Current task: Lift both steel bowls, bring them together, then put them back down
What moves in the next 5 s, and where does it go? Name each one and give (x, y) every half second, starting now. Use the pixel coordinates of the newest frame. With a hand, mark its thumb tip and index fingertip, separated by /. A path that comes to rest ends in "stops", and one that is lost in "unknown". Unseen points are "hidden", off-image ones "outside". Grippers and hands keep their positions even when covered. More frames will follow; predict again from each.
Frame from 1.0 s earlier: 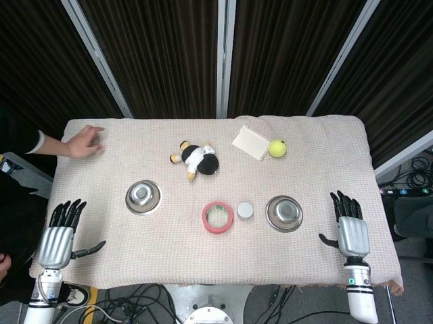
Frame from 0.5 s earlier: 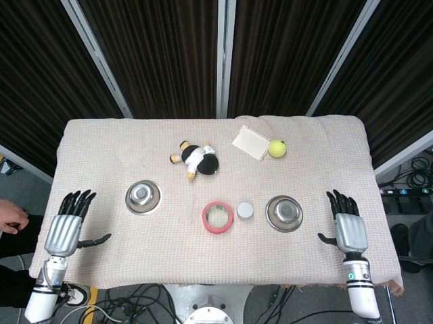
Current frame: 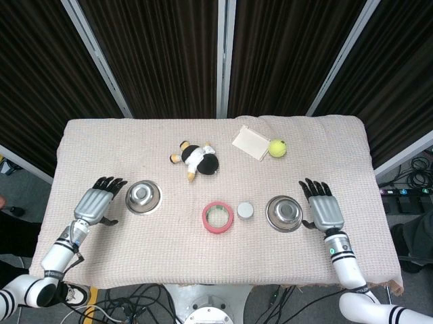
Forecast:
steel bowl: (143, 197) (143, 197) (143, 197) (144, 198) (145, 202) (146, 194) (144, 170) (163, 179) (185, 184) (183, 180) (177, 178)
steel bowl: (284, 213) (284, 213) (283, 212) (282, 210) (280, 209) (284, 202) (284, 183) (244, 179) (213, 179) (206, 179) (208, 181)
left robot hand: (118, 221)/(127, 182) (125, 215)/(136, 176) (131, 214)/(145, 177) (139, 215)/(154, 182) (143, 215)/(154, 187) (145, 208)/(152, 179) (148, 190)/(141, 154) (168, 199)/(162, 160) (188, 204)/(183, 164) (188, 201)/(181, 161) (183, 198)/(176, 159)
right robot hand: (302, 221)/(299, 182) (289, 225)/(281, 190) (287, 224)/(279, 190) (285, 224)/(275, 191) (282, 221)/(274, 193) (284, 216)/(281, 186) (279, 203)/(286, 165) (236, 202)/(242, 157) (207, 203)/(209, 157) (201, 203)/(204, 157) (202, 203)/(205, 160)

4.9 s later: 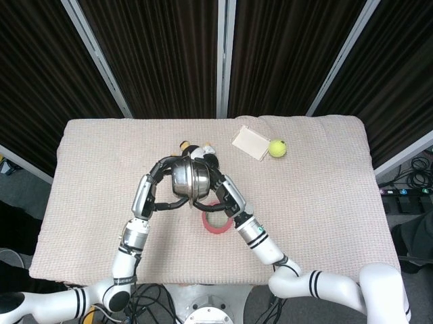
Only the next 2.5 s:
steel bowl: (182, 178) (158, 179) (132, 194) (124, 203) (127, 201) (130, 198)
steel bowl: (200, 181) (240, 181) (290, 201) (299, 215) (296, 217) (293, 217)
left robot hand: (188, 198)/(181, 158) (162, 197)/(155, 161) (133, 210)/(132, 176) (123, 218)/(127, 187) (116, 217)/(116, 180) (111, 215)/(106, 171)
right robot hand: (194, 203)/(197, 160) (234, 203)/(239, 160) (284, 219)/(291, 183) (296, 231)/(300, 198) (302, 228)/(309, 190) (309, 223)/(319, 180)

